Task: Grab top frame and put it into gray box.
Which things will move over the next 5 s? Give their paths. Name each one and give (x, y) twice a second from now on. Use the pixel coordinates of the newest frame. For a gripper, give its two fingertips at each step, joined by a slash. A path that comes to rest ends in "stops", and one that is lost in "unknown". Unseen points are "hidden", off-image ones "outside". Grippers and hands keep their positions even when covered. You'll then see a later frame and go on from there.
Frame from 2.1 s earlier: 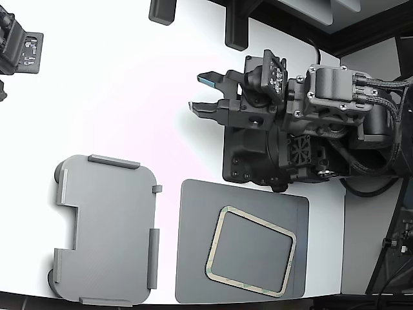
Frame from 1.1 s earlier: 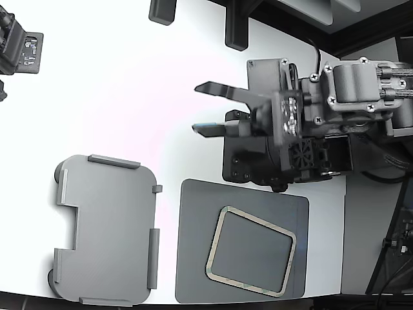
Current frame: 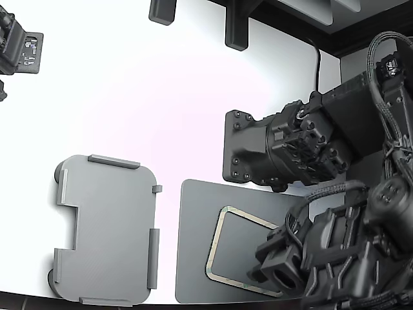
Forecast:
beige-taped rectangular frame: (252, 252) (252, 252) (252, 252) (252, 252) (252, 252) (252, 252) (252, 252) (252, 252) (252, 252) (255, 254) (267, 257)
black robot gripper: (248, 274)/(259, 274) (260, 284)/(263, 270) (262, 293)/(265, 276) (263, 301)/(267, 283) (260, 300)/(264, 279) (262, 300)/(267, 282) (260, 299)/(264, 282) (258, 299)/(262, 285) (257, 296)/(261, 284) (257, 297)/(261, 289) (268, 303)/(270, 297)

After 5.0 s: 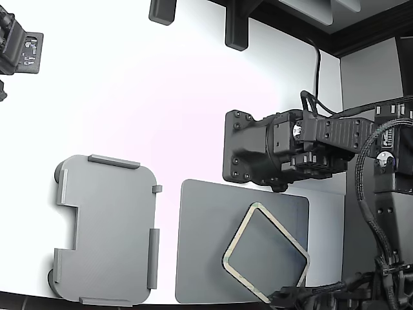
beige-taped rectangular frame: (267, 257) (240, 296) (196, 282) (148, 256) (110, 236) (112, 237) (113, 235) (111, 232) stops
black robot gripper: (268, 303)/(270, 297) (211, 307)/(214, 305) (183, 279)/(185, 276) (162, 242)/(163, 238) (145, 213)/(146, 208) (147, 217)/(149, 211) (146, 218)/(149, 211) (144, 217)/(147, 209) (142, 214)/(146, 207) stops

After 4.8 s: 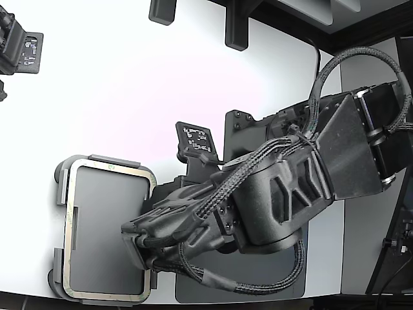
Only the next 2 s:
black robot gripper: (142, 214)/(146, 207) (141, 214)/(146, 205) (123, 204)/(125, 189) (147, 112)/(138, 127) (181, 78)/(171, 106)

